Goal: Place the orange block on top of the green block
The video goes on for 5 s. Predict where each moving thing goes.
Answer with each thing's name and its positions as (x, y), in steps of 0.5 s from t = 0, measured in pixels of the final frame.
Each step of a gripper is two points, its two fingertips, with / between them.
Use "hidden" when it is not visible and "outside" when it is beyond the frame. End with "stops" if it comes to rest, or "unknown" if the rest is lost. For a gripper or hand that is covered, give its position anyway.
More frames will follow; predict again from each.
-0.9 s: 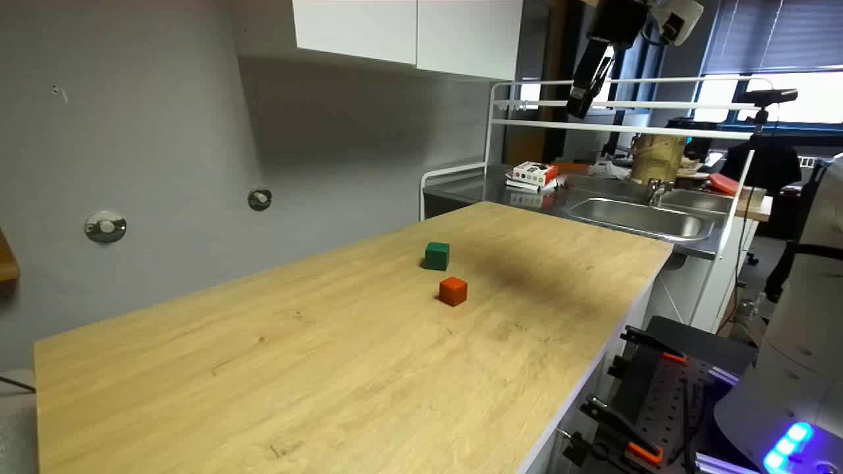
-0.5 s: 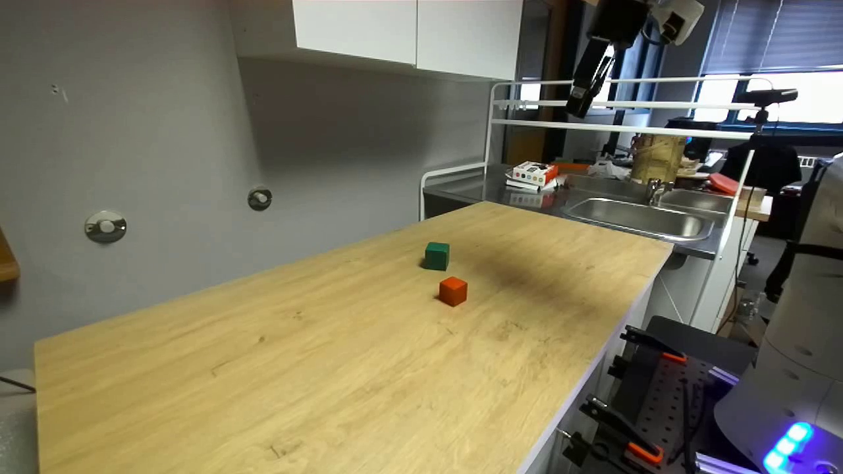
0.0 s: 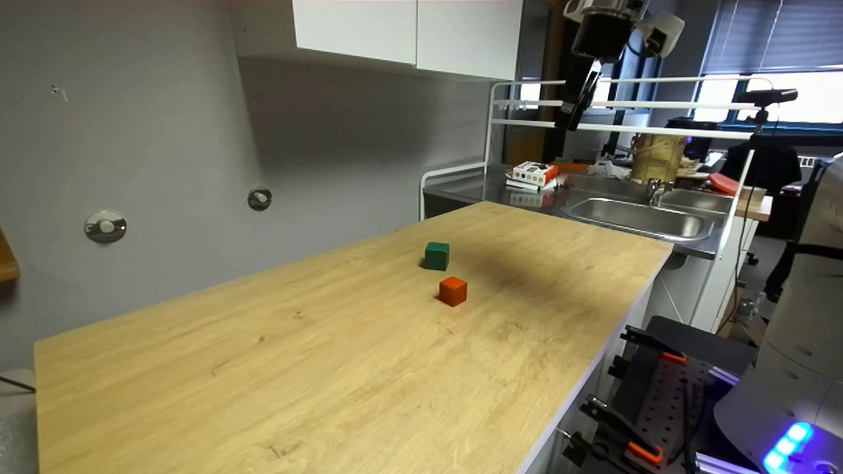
orange block: (453, 291) (453, 291) (453, 291) (453, 291) (453, 291) (455, 291) (459, 292) (455, 278) (443, 246) (443, 225) (443, 226)
gripper: (570, 129)/(562, 128) (510, 194)/(499, 197) (472, 247)/(456, 252) (452, 270)/(433, 274) (456, 277)/(433, 280) (462, 283)/(441, 285) (470, 293)/(456, 296) (464, 285)/(451, 289) (449, 248)/(436, 251) (450, 227)/(438, 228) (451, 228)/(439, 230)

